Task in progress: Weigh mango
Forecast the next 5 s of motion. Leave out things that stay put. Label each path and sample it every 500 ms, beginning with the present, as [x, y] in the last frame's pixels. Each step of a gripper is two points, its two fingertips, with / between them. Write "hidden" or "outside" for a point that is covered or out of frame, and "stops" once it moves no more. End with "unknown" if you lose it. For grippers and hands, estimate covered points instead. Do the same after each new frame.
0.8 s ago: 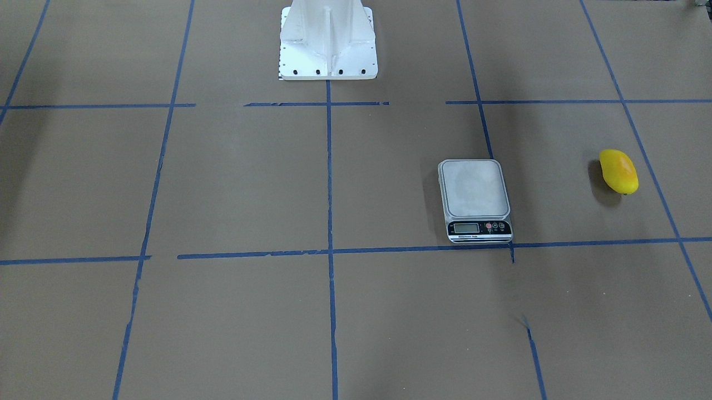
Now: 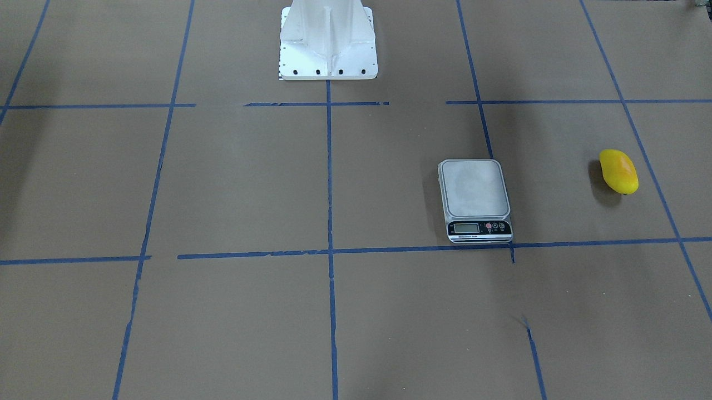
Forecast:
yellow mango: [619, 171] [619, 171] [619, 171] [619, 171] [620, 166] [623, 158] [619, 152] [540, 167] [485, 179] [479, 187] [478, 188]
black gripper: outside [676, 147]/[711, 150] [632, 157]/[668, 159] [605, 165]/[643, 166] [600, 163]/[639, 163] [603, 156]/[642, 153] [599, 150]/[639, 146] [522, 165]/[559, 162] [469, 178]/[504, 174] [463, 185]/[498, 182] [471, 186]/[508, 183]

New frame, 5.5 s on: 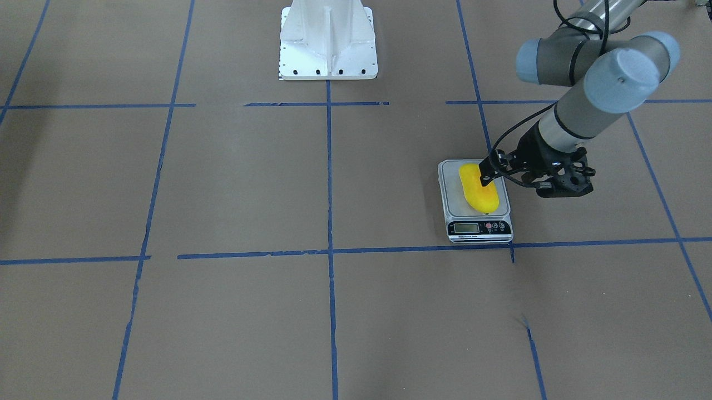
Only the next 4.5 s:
black gripper: [484, 183]/[525, 181] [597, 151]/[647, 154] outside outside outside outside outside outside outside outside

